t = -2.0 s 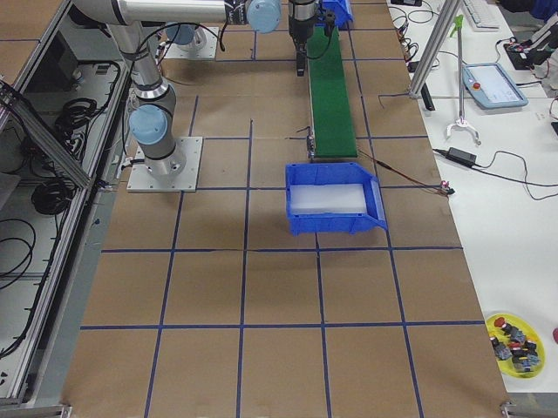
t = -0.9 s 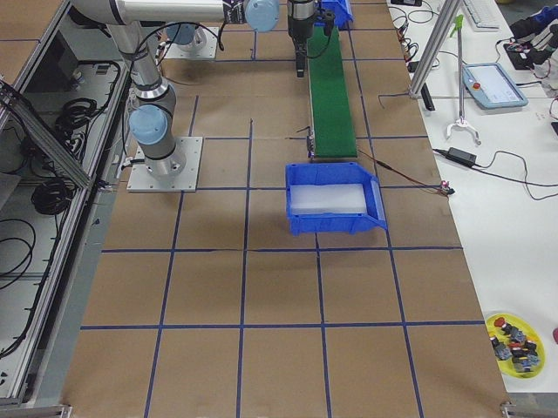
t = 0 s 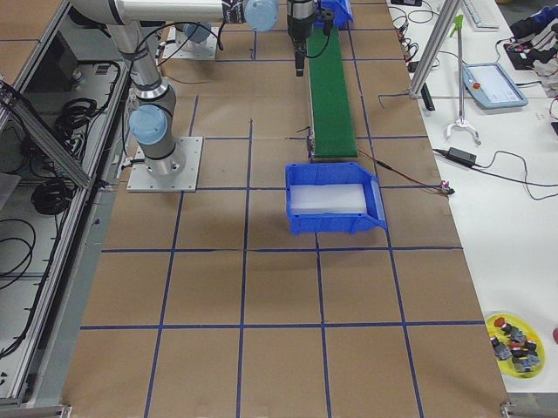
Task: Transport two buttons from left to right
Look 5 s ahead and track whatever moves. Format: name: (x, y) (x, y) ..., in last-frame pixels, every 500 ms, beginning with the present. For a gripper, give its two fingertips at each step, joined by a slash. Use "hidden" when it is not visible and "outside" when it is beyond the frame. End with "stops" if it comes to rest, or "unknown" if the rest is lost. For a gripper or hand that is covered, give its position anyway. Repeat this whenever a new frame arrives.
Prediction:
robot's left gripper: outside outside outside (305, 1)/(306, 10) (303, 7)/(304, 15) (303, 11)/(304, 15) (306, 6)/(306, 10) outside outside (322, 5)/(322, 9) (324, 26)/(324, 31)

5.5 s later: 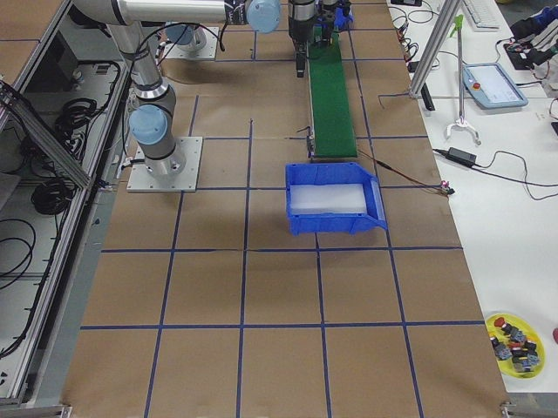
yellow-capped push button: (323, 40) (324, 42) (324, 44) (324, 47) (325, 50) (326, 54) (326, 57) (326, 60) (327, 64) (327, 68) (328, 71)
robot's left gripper: (324, 40)/(324, 45) (324, 34)/(325, 43) (327, 18)/(329, 28) outside outside outside outside outside/(325, 1) (322, 2)/(322, 12) (321, 7)/(322, 16) (322, 8)/(322, 15)

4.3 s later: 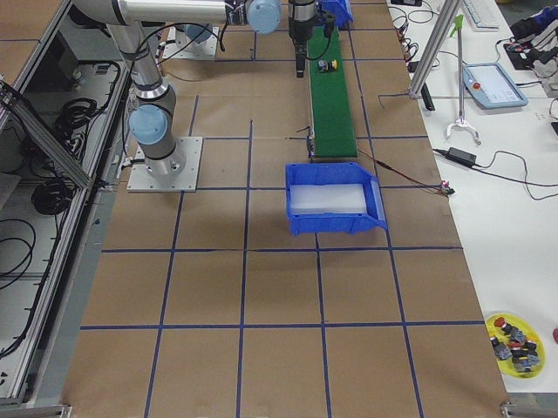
yellow-capped push button: (327, 66) (328, 70) (328, 73) (329, 77) (329, 81) (330, 85) (330, 89) (330, 93) (331, 97) (331, 101) (332, 105)
robot's left gripper: (321, 6)/(322, 15) (321, 8)/(322, 16) (323, 7)/(323, 11) outside outside outside (325, 13)/(327, 17) (324, 24)/(326, 29) (320, 30)/(322, 34) (319, 28)/(322, 35) (322, 16)/(326, 26)

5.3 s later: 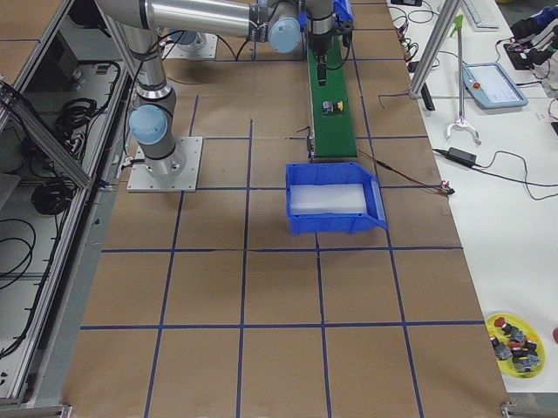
yellow-capped push button: (332, 107) (333, 111) (333, 113) (334, 116) (337, 120) (349, 129) (355, 142) (340, 167) (326, 189) (323, 192) (320, 195)
robot's left gripper: (318, 5)/(322, 16) outside outside stops
robot's right gripper: (322, 69)/(322, 86) (337, 89)/(338, 105) (337, 103)/(338, 119) (335, 113)/(336, 126) (340, 115)/(340, 121) (355, 110)/(355, 117) (360, 147)/(361, 156) (344, 176)/(346, 186) (329, 187)/(330, 197) (323, 193)/(324, 203) (321, 194)/(322, 204)

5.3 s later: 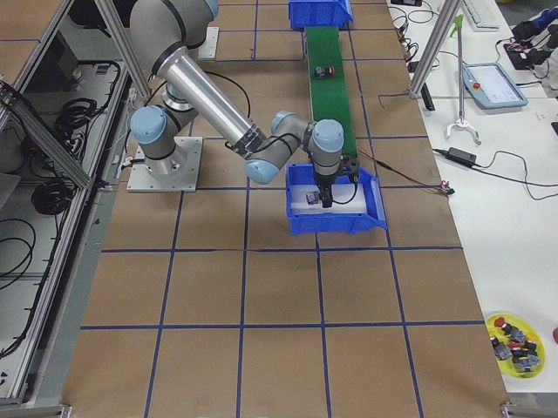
red-capped push button: (324, 72) hidden hidden hidden (326, 86) (327, 90) (327, 94) (327, 98) (328, 102) (329, 107) (329, 111)
robot's right gripper: (323, 188)/(325, 206) (342, 174)/(347, 197) (363, 133)/(371, 153) (362, 87)/(371, 104) (350, 76)/(355, 93) (346, 82)/(350, 100) (344, 85)/(346, 103) (341, 88)/(343, 105) (335, 91)/(337, 108) (331, 95)/(333, 112) (329, 97)/(331, 115)

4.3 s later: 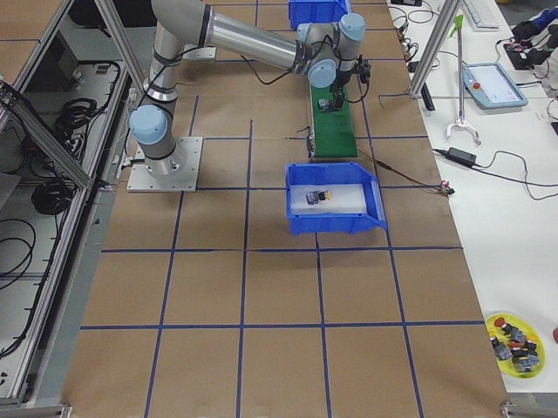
red-capped push button: (329, 105) (329, 109) (329, 113) (331, 118) (344, 125) (356, 132) (357, 151) (354, 173) (352, 194) (352, 199) (353, 201)
robot's right gripper: (332, 94)/(334, 111) (329, 96)/(331, 113) (327, 102)/(329, 119) (325, 115)/(328, 128) (333, 122)/(335, 128) (351, 131)/(353, 139) (358, 164)/(361, 174) (351, 187)/(353, 197) (348, 194)/(350, 203) (348, 198)/(350, 207) (350, 189)/(355, 209)

